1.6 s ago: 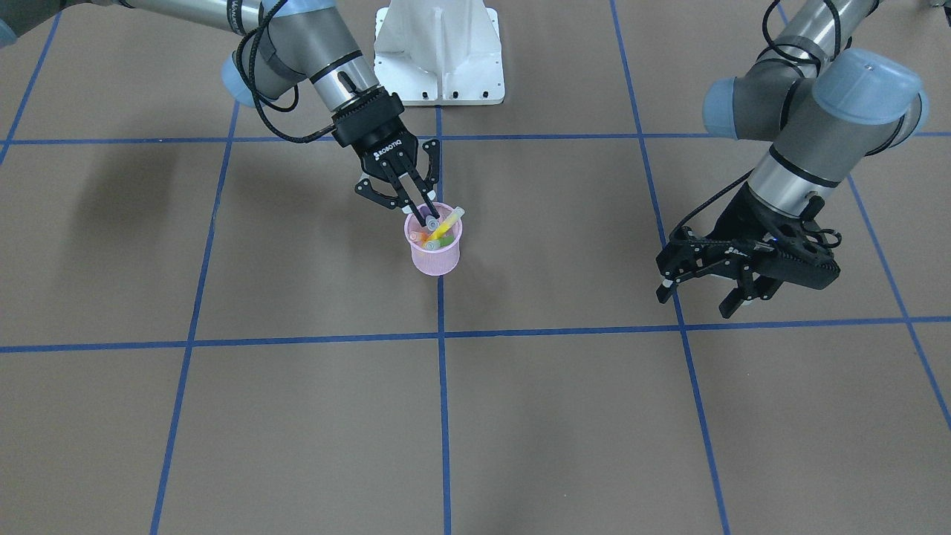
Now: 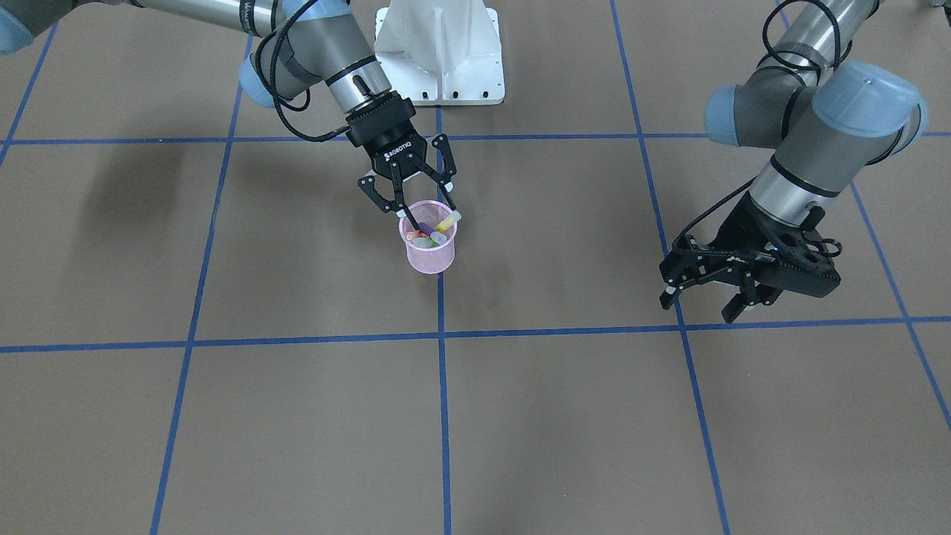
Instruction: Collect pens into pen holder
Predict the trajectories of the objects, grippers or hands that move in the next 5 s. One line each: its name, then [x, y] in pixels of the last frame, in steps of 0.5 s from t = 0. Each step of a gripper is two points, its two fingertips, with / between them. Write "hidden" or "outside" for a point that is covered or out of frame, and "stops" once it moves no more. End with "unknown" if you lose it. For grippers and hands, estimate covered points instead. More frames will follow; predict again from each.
robot's left gripper: [722, 319]/[665, 306] [766, 322]/[707, 308] [884, 318]/[816, 306] outside outside outside outside outside stops
robot's right gripper: [452, 212]/[424, 228] [451, 189]/[398, 219] [348, 199]/[283, 214] [130, 218]/[53, 230] outside outside outside outside outside outside outside

